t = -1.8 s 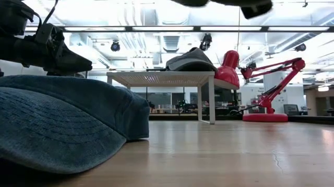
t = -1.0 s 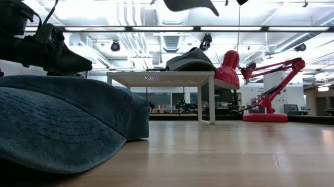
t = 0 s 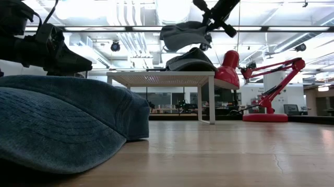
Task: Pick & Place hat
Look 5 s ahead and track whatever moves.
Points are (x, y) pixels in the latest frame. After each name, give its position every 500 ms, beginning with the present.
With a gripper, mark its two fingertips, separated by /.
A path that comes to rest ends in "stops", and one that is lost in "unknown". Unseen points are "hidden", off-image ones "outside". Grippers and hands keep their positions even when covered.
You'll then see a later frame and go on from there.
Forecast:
grey cap: (185, 35) (187, 40) (189, 44) (191, 49) (190, 50) (189, 50) (189, 51) (189, 51) (189, 53) (190, 55) (190, 56)
robot's right gripper: (198, 37)/(198, 37) (206, 46)/(206, 46) (207, 48)/(207, 48) (206, 49)/(206, 49) (204, 48)/(205, 49) (203, 47)/(207, 50) (202, 42)/(207, 46) (202, 30)/(206, 32) (195, 39)/(197, 40) (190, 54)/(192, 55) (190, 59)/(192, 60)

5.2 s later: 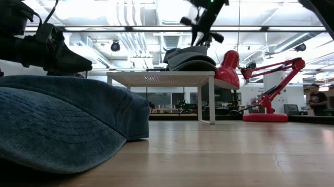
robot's left gripper: (90, 68)/(89, 65) (90, 68)/(90, 64) (90, 68)/(90, 64) (88, 67)/(88, 62) (88, 49)/(87, 44) (91, 50)/(92, 45) (91, 68)/(95, 65) (91, 78)/(96, 76) (89, 81)/(95, 79) (75, 88)/(83, 87) (78, 87)/(85, 86)
robot's right gripper: (191, 50)/(193, 50) (196, 21)/(197, 22) outside outside (226, 12)/(226, 15) (245, 23)/(245, 26) (258, 21)/(257, 24) (264, 24)/(263, 27) (266, 30)/(265, 33) (265, 39)/(264, 42) (265, 40)/(264, 43)

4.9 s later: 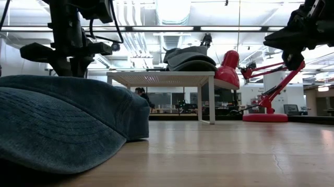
black cap: hidden hidden hidden hidden hidden hidden (42, 69) (58, 59) (86, 42) (111, 39) (128, 56)
robot's left gripper: (77, 88)/(84, 87) (80, 87)/(87, 86) (79, 87)/(88, 86) (75, 96)/(95, 92) (70, 120)/(91, 119) (80, 121)/(83, 121) (66, 94)/(67, 94) (60, 47)/(61, 47) (94, 28)/(96, 28) (117, 36)/(118, 36) (132, 56)/(133, 56)

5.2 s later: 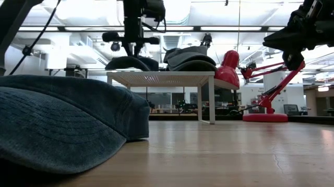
black cap: (132, 64) (139, 66) stops
robot's left gripper: (135, 62)/(136, 62) (142, 65)/(143, 64) (143, 65)/(145, 65) (143, 65)/(149, 64) (141, 60)/(150, 58) (141, 42)/(150, 37) (99, 21)/(113, 16) outside outside outside outside

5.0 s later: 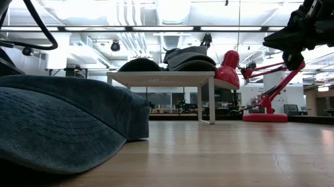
dark blue cap: hidden hidden hidden (19, 28) (69, 24) (115, 15) (136, 17) (141, 31) (140, 44) (140, 46) (138, 46)
robot's left gripper: outside outside outside (32, 4)/(32, 4) (88, 10)/(88, 10) outside (140, 5)/(140, 5) (145, 22)/(145, 22) (146, 38)/(146, 38) stops

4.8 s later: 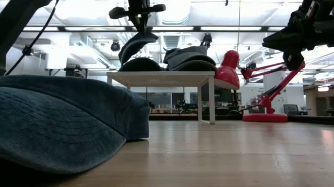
dark blue cap: (137, 45) (139, 48) (142, 51) (145, 54) stops
robot's left gripper: (144, 35)/(144, 35) (149, 46)/(149, 46) (154, 46)/(157, 45) (149, 45)/(154, 44) (147, 35)/(151, 34) (149, 21)/(155, 18) (124, 23)/(132, 20) (90, 31)/(100, 28) (8, 33)/(31, 20) outside (6, 17)/outside

